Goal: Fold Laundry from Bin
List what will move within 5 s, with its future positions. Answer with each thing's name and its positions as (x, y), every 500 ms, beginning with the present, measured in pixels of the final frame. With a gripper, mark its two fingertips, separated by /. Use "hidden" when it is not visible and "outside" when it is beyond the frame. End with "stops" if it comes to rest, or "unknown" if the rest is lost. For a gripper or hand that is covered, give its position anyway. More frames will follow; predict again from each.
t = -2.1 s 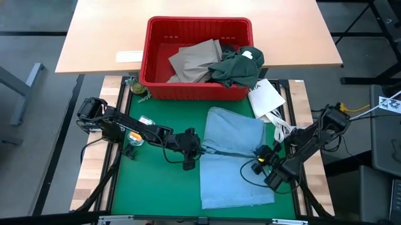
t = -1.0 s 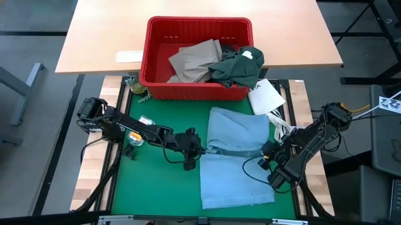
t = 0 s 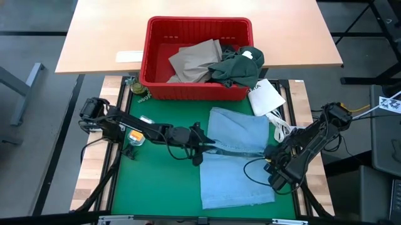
light blue jeans: (237, 160) (236, 160) (235, 160) (237, 162) (237, 163) (235, 168) stops
left gripper: (216, 141)/(217, 149) (216, 147)/(215, 153) (210, 151)/(209, 153) (214, 152)/(213, 155) (216, 150)/(215, 154) (211, 158)/(210, 162) (209, 162)/(207, 166) (209, 152)/(207, 156) (210, 139)/(208, 142) (210, 125)/(209, 128) (212, 124)/(211, 128)
right gripper: (263, 151)/(264, 154) (257, 142)/(253, 149) (253, 149)/(252, 152) (254, 150)/(253, 154) (253, 148)/(252, 152) (252, 149)/(251, 153) (247, 148)/(246, 152) (244, 142)/(244, 146) (243, 136)/(242, 140) (241, 129)/(241, 133) (238, 129)/(238, 133)

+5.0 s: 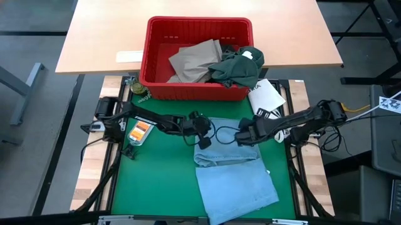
left gripper: (212, 124)/(211, 128) (209, 151)/(207, 155) (207, 160)/(206, 163) (208, 160)/(207, 163) (209, 160)/(207, 163) (210, 159)/(208, 162) (210, 157)/(208, 160) (209, 144)/(208, 148) (211, 122)/(210, 126) stops
right gripper: (238, 129)/(238, 133) (237, 136)/(237, 140) (241, 137)/(241, 141) (241, 129)/(241, 133) (242, 128)/(242, 131) (243, 128)/(243, 132) (240, 127)/(240, 131) (233, 134)/(233, 138) (230, 154)/(230, 157) (225, 161)/(227, 164) (225, 160)/(226, 163)

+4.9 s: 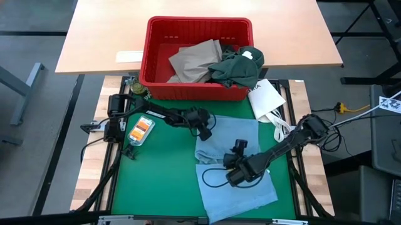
light blue jeans: (232, 167) (232, 167) (232, 167) (232, 167) (229, 165) (223, 161) (217, 158) stops
left gripper: (209, 119)/(209, 122) (210, 125)/(209, 129) (208, 140)/(207, 144) (205, 158)/(204, 161) (203, 160)/(201, 163) (198, 154)/(196, 157) (191, 150)/(189, 154) (180, 167)/(175, 172) (176, 180)/(168, 187) (176, 191)/(166, 200) (177, 196)/(166, 205)
right gripper: (225, 161)/(226, 164) (226, 159)/(227, 162) (229, 157)/(231, 161) (234, 157)/(235, 160) (233, 158)/(235, 161) (229, 155)/(230, 158) (223, 156)/(225, 160) (223, 176)/(226, 181) (223, 187)/(227, 193) (223, 191)/(228, 198) (227, 199)/(233, 206)

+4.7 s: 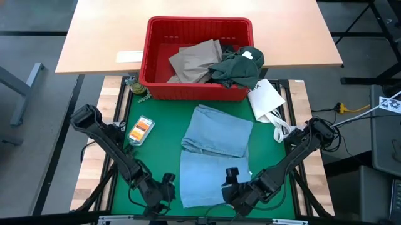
light blue jeans: (216, 158) (216, 158) (216, 158) (216, 158) (210, 155) (208, 155) (208, 155) (208, 155) (204, 162) (201, 170) (202, 170)
left gripper: (176, 196)/(165, 205) (177, 196)/(166, 205) (177, 196)/(166, 205) (177, 196)/(166, 205) (174, 194)/(163, 204) (169, 189)/(157, 203) (169, 193)/(162, 201) (169, 197)/(167, 199) (163, 203)/(161, 206) (157, 208)/(154, 211) (161, 197)/(158, 199)
right gripper: (223, 193)/(228, 201) (230, 203)/(237, 210) (231, 204)/(237, 209) (231, 202)/(234, 206) (218, 200)/(221, 203) (215, 201)/(217, 204) (215, 201)/(217, 204) (215, 201)/(217, 204) (212, 208)/(214, 211) (211, 214)/(214, 217) (212, 207)/(214, 210)

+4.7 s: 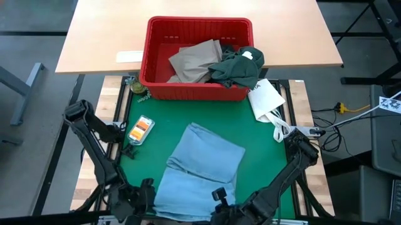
light blue jeans: (200, 174) (203, 167) (207, 160) (210, 153) (213, 145) (215, 138) (217, 131) stops
left gripper: (154, 210)/(152, 212) (165, 188)/(163, 190) (176, 166)/(174, 168) (185, 145)/(184, 148) (191, 132)/(190, 135) (196, 119)/(196, 121) (201, 109)/(200, 112) (201, 106)/(200, 109) (199, 103)/(199, 111) (196, 116)/(195, 124) (198, 138)/(194, 145)
right gripper: (212, 217)/(214, 219) (212, 201)/(214, 203) (212, 184)/(214, 187) (213, 168)/(214, 172) (217, 155)/(218, 158) (220, 141)/(221, 144) (221, 130)/(222, 133) (220, 125)/(221, 129) (219, 118)/(220, 126) (224, 123)/(224, 131) (216, 133)/(217, 139)

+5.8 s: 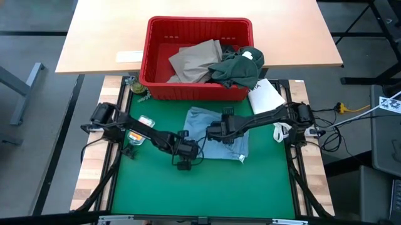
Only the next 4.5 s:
light blue jeans: (216, 134) (212, 145) (211, 161) (210, 162) (209, 160) (211, 158) (212, 156) (213, 155) (212, 155) (210, 156)
left gripper: (196, 155)/(194, 157) (189, 165)/(186, 167) (189, 155)/(187, 158) (193, 148)/(190, 152) (195, 145)/(193, 148) (192, 152)/(189, 155) (188, 158)/(184, 162) (186, 165)/(182, 169) (186, 170)/(182, 176) (182, 171)/(178, 176)
right gripper: (211, 128)/(212, 131) (213, 137)/(214, 141) (211, 156)/(213, 159) (217, 157)/(218, 160) (222, 155)/(223, 158) (220, 159)/(222, 163) (218, 164)/(220, 169) (215, 167)/(218, 173) stops

